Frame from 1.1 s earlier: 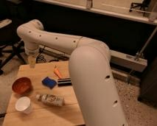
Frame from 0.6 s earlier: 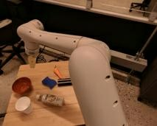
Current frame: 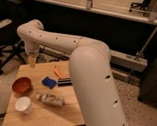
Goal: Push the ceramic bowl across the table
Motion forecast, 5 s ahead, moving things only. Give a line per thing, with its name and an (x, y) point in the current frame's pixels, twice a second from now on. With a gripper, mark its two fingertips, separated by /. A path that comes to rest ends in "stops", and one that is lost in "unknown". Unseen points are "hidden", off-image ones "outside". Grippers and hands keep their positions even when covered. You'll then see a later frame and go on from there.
robot's right gripper: (30, 68)/(31, 54) (30, 68)/(31, 54) (30, 68)/(31, 54) (29, 67)/(29, 53) (21, 66)/(23, 57) (13, 67)/(14, 66) (8, 75)/(9, 74) (5, 82)/(5, 82) (5, 89)/(4, 88) (7, 88)/(7, 87) (11, 87)/(11, 86)

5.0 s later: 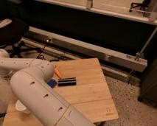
red-brown ceramic bowl: hidden hidden (40, 86) (41, 87) (43, 88) (43, 90) (46, 92) (48, 95) (50, 98) (52, 101) (53, 103)
plastic bottle with white cap: hidden hidden (51, 100) (51, 101) (51, 102) (51, 103) (51, 106) (52, 109) (53, 113) (53, 117) (53, 119)
robot's right gripper: (11, 87)/(11, 86) (22, 84)/(22, 83) (28, 82)/(28, 82) (34, 82)/(34, 81) (37, 82)/(37, 82) (35, 84)/(35, 83) (37, 86)/(37, 85) (40, 88)/(40, 87) (42, 92)/(42, 92) (45, 95)/(45, 94) (48, 97)/(48, 96)

